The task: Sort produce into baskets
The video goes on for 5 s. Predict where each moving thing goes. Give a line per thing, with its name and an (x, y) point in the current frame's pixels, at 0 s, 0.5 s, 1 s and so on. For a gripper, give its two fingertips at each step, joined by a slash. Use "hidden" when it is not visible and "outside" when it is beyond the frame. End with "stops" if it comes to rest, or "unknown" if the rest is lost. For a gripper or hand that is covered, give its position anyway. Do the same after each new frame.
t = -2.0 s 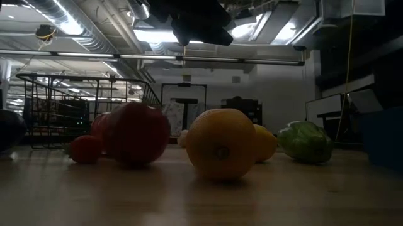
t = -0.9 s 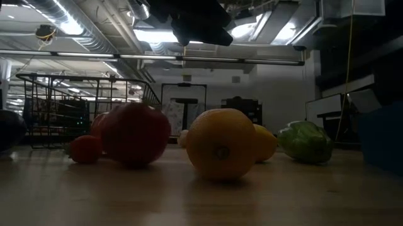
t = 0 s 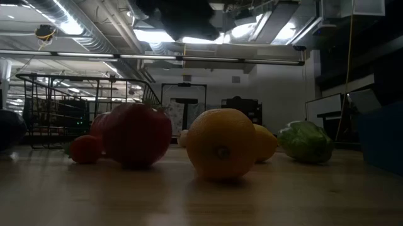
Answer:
red pomegranate: (137, 136) (127, 134) (129, 135) (132, 135) (134, 135) (132, 135) stops
yellow-green corn cob: hidden hidden hidden hidden hidden hidden hidden hidden (74, 77) (176, 28) (228, 4)
robot's left gripper: (218, 36)/(212, 16) (40, 49)/(7, 14) outside outside outside outside outside outside (29, 103)/(3, 86) (220, 19)/(217, 4) outside

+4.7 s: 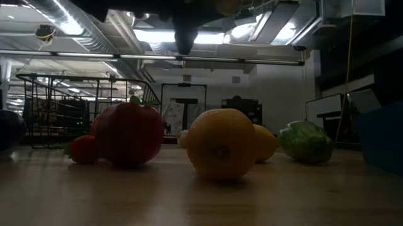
yellow-green corn cob: (227, 4) (230, 4) (233, 3) (235, 3) (236, 3) (238, 1) (239, 0) (240, 0) (252, 2) (296, 9) hidden
robot's left gripper: (240, 5)/outside (243, 2)/outside (242, 5)/outside (242, 8)/outside (242, 3)/outside outside outside outside (242, 1)/outside (241, 10)/outside (239, 22)/outside
robot's right gripper: outside outside outside outside/(243, 2) outside outside outside outside outside outside outside

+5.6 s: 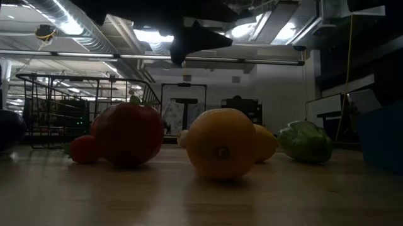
robot's left gripper: (233, 41)/(238, 19) (221, 61)/(220, 43) (221, 64)/(220, 46) (221, 67)/(226, 46) (198, 61)/(189, 45) (160, 56)/(142, 32) (156, 58)/(139, 34) (159, 59)/(144, 35) (152, 68)/(140, 40) (144, 75)/(134, 38) (135, 115)/(122, 100)
robot's right gripper: outside outside outside outside outside outside outside outside/(394, 53) outside/(375, 57) stops

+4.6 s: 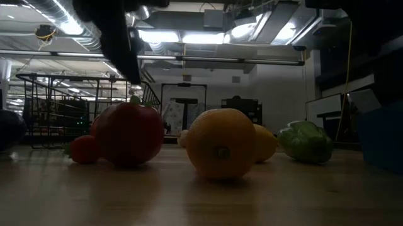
red pomegranate: (130, 135) (132, 135) (137, 134) (152, 92) (148, 65) (128, 65) (116, 102) (117, 108) hidden hidden hidden
robot's left gripper: (138, 84)/(126, 54) (133, 122)/(120, 110) (135, 143)/(126, 142) (150, 118)/(148, 108) (144, 56)/(148, 39) (122, 72)/(129, 67) (104, 111)/(110, 113) (109, 112)/(119, 114) stops
robot's right gripper: outside/(377, 56) outside/(375, 56) outside/(374, 56) (379, 52)/(334, 57) (301, 64)/(283, 60) (272, 58)/(260, 57) (266, 55)/(255, 55) (264, 54)/(253, 54) (263, 60)/(252, 59) (248, 104)/(238, 100) (249, 137)/(239, 129)

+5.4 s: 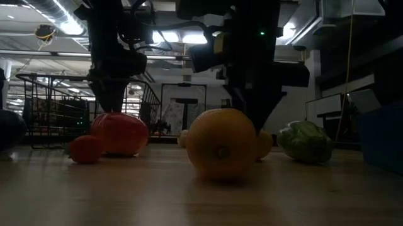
yellow lemon: (252, 143) (240, 128) (190, 91) (145, 62) (133, 69) (132, 85) hidden hidden hidden hidden hidden
robot's left gripper: (109, 113)/(119, 114) (109, 110)/(119, 109) (109, 76)/(121, 62) (105, 59)/(116, 39) (105, 59)/(116, 40) (106, 59)/(115, 40) (106, 59)/(115, 40) (105, 60)/(116, 40) (99, 80)/(111, 65) (98, 82)/(108, 68) (99, 81)/(108, 69)
robot's right gripper: (247, 142)/(239, 135) (246, 137)/(239, 132) (191, 79)/(191, 78) (135, 42)/(141, 46) (138, 60)/(144, 63) (132, 58)/(145, 63) (173, 67)/(181, 69) (221, 74)/(230, 75) (227, 112)/(242, 111) (211, 124)/(230, 124) (219, 140)/(241, 139)

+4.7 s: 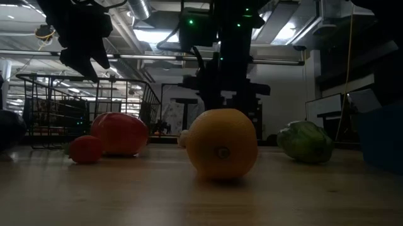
dark green cucumber: hidden hidden (248, 109) (284, 84) (328, 52) hidden hidden hidden hidden hidden hidden
robot's left gripper: (98, 81)/(108, 69) (99, 81)/(108, 69) (109, 69)/(114, 52) (109, 49)/(109, 21) (92, 32)/outside (66, 25)/outside (29, 28)/outside (9, 25)/outside outside outside outside/(2, 119)
robot's right gripper: (213, 127)/(235, 127) (225, 146)/(246, 144) (228, 128)/(237, 127) (246, 63)/(250, 68) (362, 27)/(332, 42) outside outside outside outside outside outside

